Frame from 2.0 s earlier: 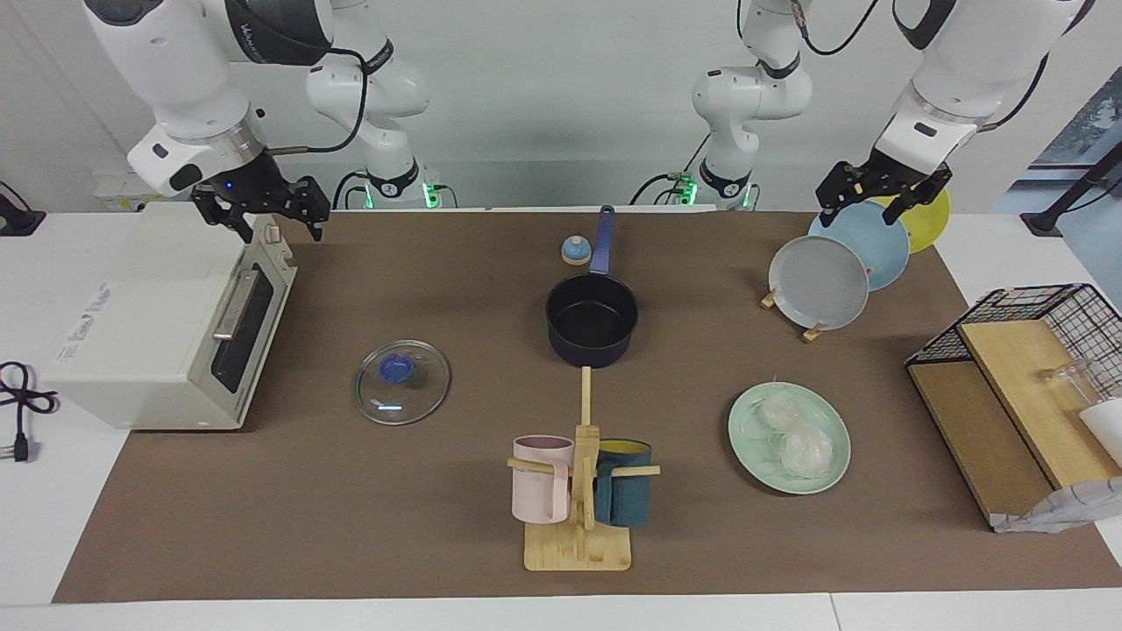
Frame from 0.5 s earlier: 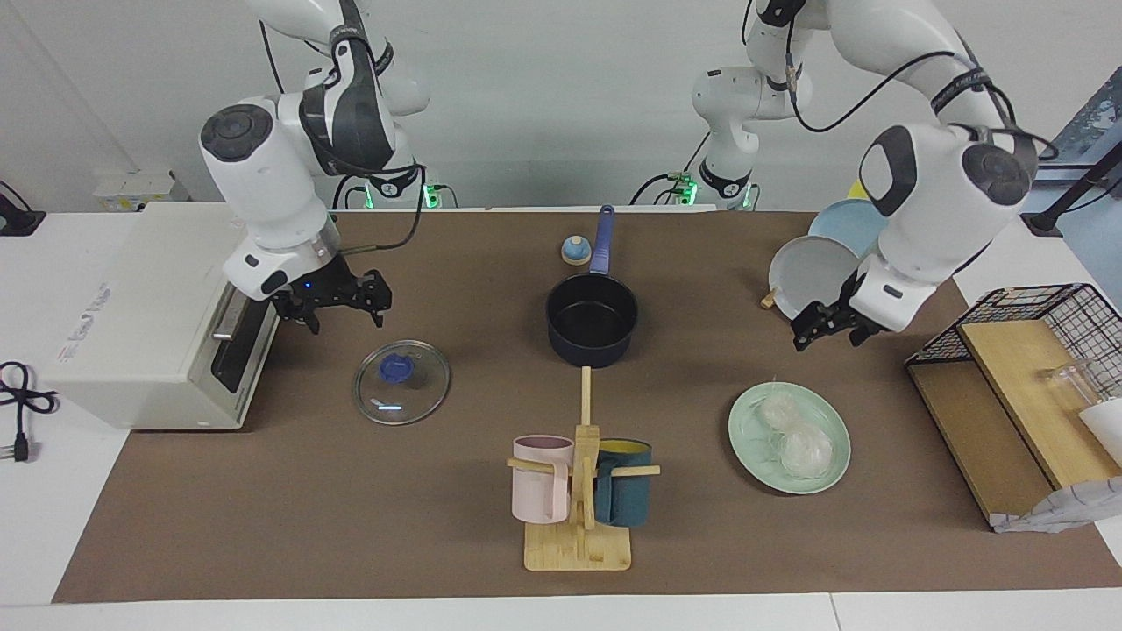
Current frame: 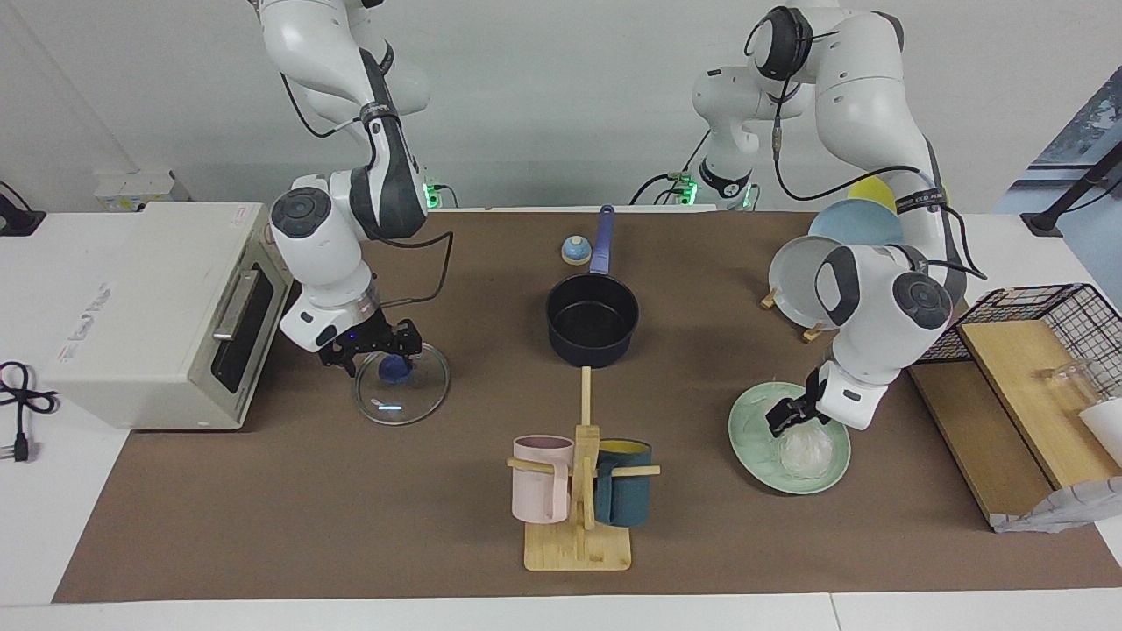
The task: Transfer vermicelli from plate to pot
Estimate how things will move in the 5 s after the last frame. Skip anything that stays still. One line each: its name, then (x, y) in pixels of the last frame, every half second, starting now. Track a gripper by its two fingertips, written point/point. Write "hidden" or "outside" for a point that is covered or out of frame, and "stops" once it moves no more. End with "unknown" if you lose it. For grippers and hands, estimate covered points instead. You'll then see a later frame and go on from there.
white vermicelli bundle: (796, 436) (796, 437) (796, 439) (784, 369) (678, 274) (593, 289) (595, 315) stops
glass lid with blue knob: (401, 382) (401, 382) (401, 382) (401, 382) (402, 382) (402, 376) (394, 352) (409, 321) (466, 309) (543, 295) (579, 294)
robot's left gripper: (779, 434)/(823, 421) (778, 437)/(822, 425) (789, 439)/(802, 435) (790, 360)/(802, 357) (657, 255)/(670, 252) (578, 279)/(589, 277) (580, 310)/(591, 308) (591, 322)/(607, 320) (633, 304)/(680, 295) (773, 254)/(825, 248) (808, 239)/(863, 236)
robot's right gripper: (356, 373)/(408, 366) (369, 382)/(419, 374) (378, 381)/(426, 372) (380, 380)/(424, 372) (385, 380)/(418, 374) (384, 378)/(418, 372) (371, 345)/(407, 339) (381, 315)/(419, 307) (427, 302)/(466, 297) (539, 281)/(575, 278) (570, 279)/(605, 276)

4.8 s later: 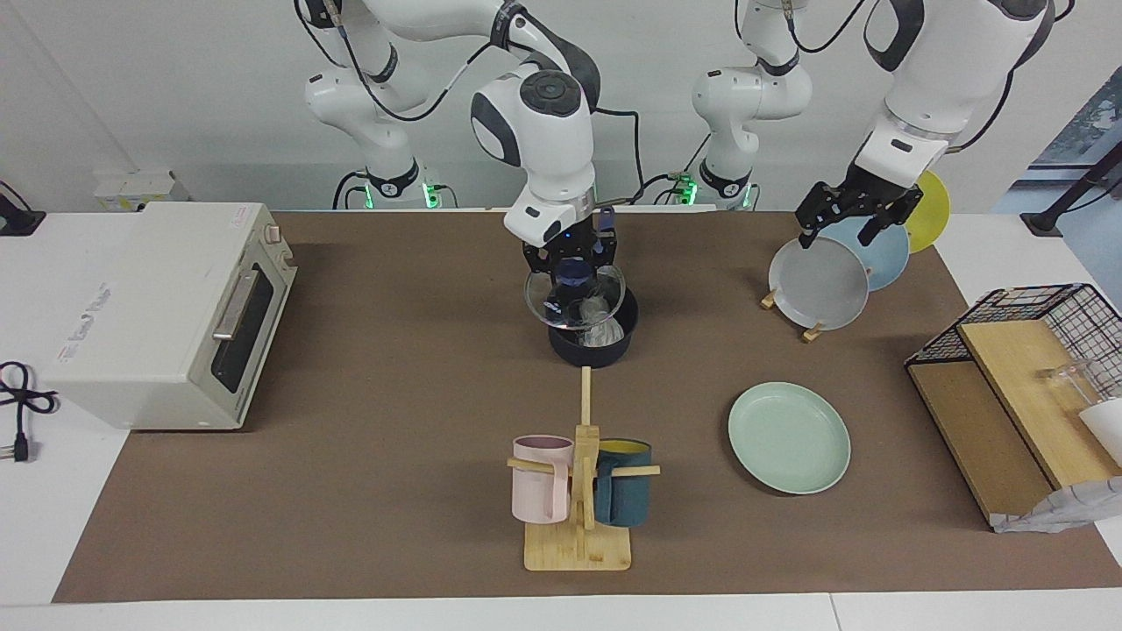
glass lid with blue knob: (575, 293) (590, 296) (592, 303) stops
robot's left gripper: (808, 244)/(863, 241) (816, 225)/(875, 221) (810, 238)/(869, 234) stops
robot's right gripper: (557, 283)/(592, 280) (576, 285)/(610, 282) (578, 295)/(611, 292) (580, 297)/(613, 294) (579, 298)/(612, 295) (578, 301)/(611, 298) (576, 301)/(613, 298) (551, 309)/(599, 308) (456, 298)/(513, 300) (300, 251)/(366, 249) (274, 241)/(340, 239)

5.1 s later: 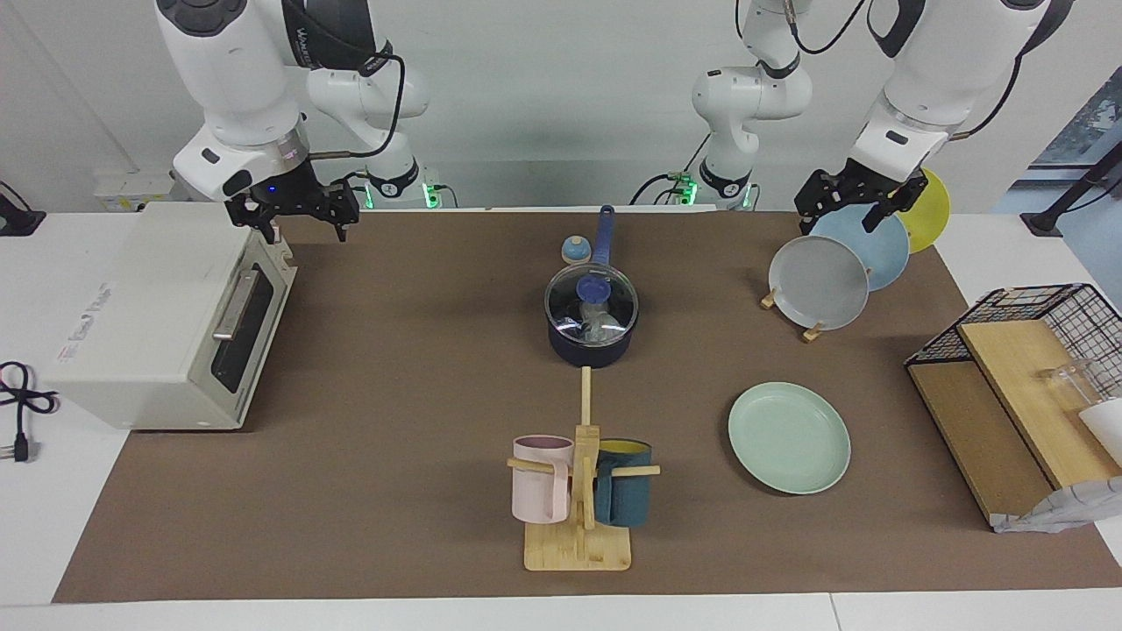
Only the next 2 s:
robot's right gripper: (275, 239)/(340, 237) (263, 237)/(327, 236) (248, 238)/(312, 239) (247, 239)/(311, 240) (258, 239)/(322, 238)

